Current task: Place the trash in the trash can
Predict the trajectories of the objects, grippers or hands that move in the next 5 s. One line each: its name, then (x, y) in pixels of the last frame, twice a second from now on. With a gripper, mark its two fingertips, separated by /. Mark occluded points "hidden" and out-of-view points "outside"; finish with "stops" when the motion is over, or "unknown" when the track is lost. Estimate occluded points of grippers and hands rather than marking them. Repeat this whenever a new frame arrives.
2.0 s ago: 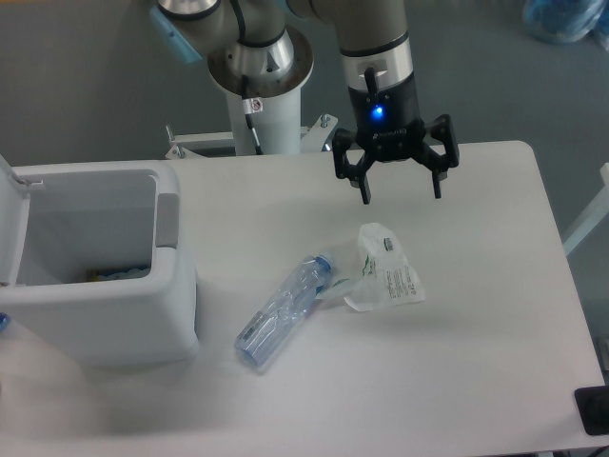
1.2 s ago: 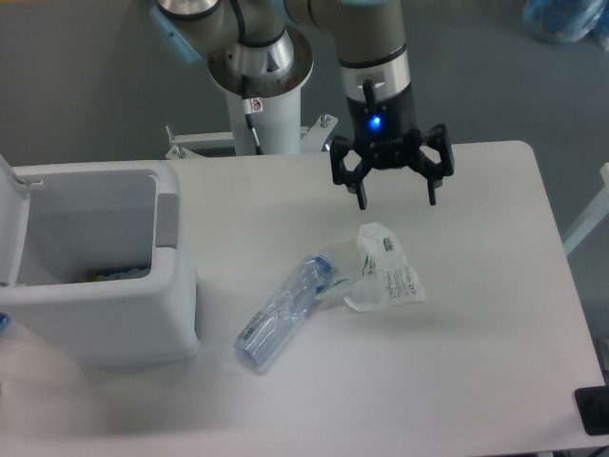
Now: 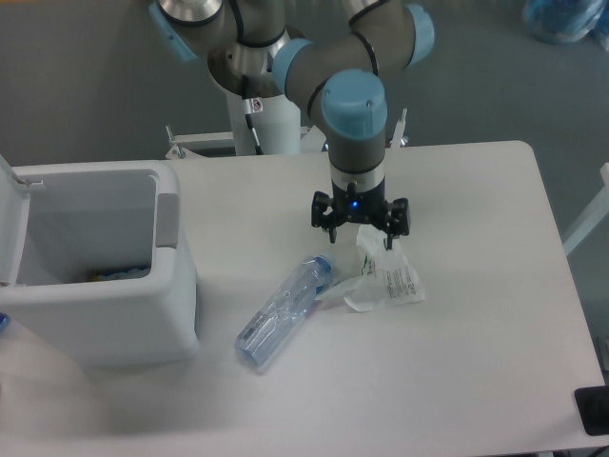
white plastic wrapper: (380, 274) (380, 274) (381, 275) (390, 280) (392, 285) (371, 268) (244, 207) (128, 159) (81, 167) (65, 184) (53, 193)
gripper: (386, 245)/(334, 240) (383, 261)/(333, 253) (388, 271)/(340, 264) (366, 268)/(366, 268) (374, 270)/(374, 270) (355, 243)/(355, 243) (231, 149)/(231, 149) (109, 110)/(109, 110) (76, 114)/(76, 114) (55, 137)/(55, 137) (39, 148)/(39, 148)

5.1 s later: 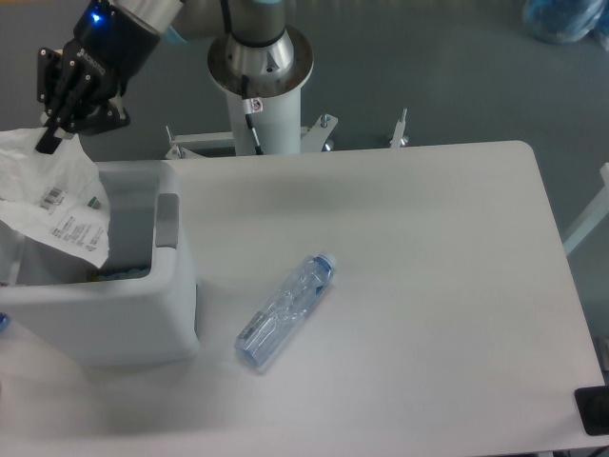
white plastic wrapper: (51, 194) (66, 217) (80, 241) (83, 246) (87, 246) (109, 269) (115, 270) stops
gripper: (37, 146)/(37, 146) (54, 175)/(54, 175) (83, 207)/(83, 207) (95, 217)/(94, 217) (78, 208)/(64, 197) (76, 213)/(62, 201) (208, 204)/(142, 173) (393, 220)/(329, 218) (404, 244)/(350, 238) (382, 240)/(337, 223) (357, 261)/(315, 240)

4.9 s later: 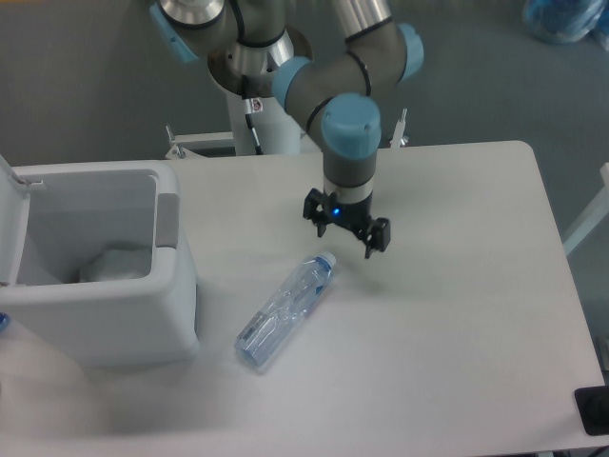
clear plastic bottle: (285, 312) (285, 312) (285, 312) (285, 312) (300, 306) (316, 300) (306, 280) (208, 230) (127, 205) (66, 213) (41, 223)
gripper: (369, 253)/(325, 234) (349, 266)/(308, 243) (343, 272)/(303, 248) (334, 269)/(313, 256) (328, 262)/(322, 259) (347, 254)/(341, 251) (365, 232)/(357, 230) (289, 187)/(279, 185) (163, 174)/(153, 171) (111, 193)/(102, 188) (100, 212)/(85, 203)

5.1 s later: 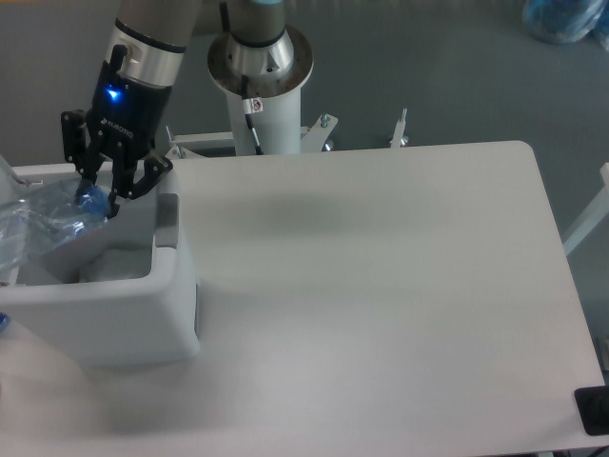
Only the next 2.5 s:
clear plastic bottle: (39, 225) (45, 252) (88, 276) stops
gripper: (102, 213)/(83, 202) (110, 215)/(80, 197) (118, 209)/(69, 180) (281, 188)/(208, 172) (427, 199)/(358, 195) (439, 179)/(378, 174)

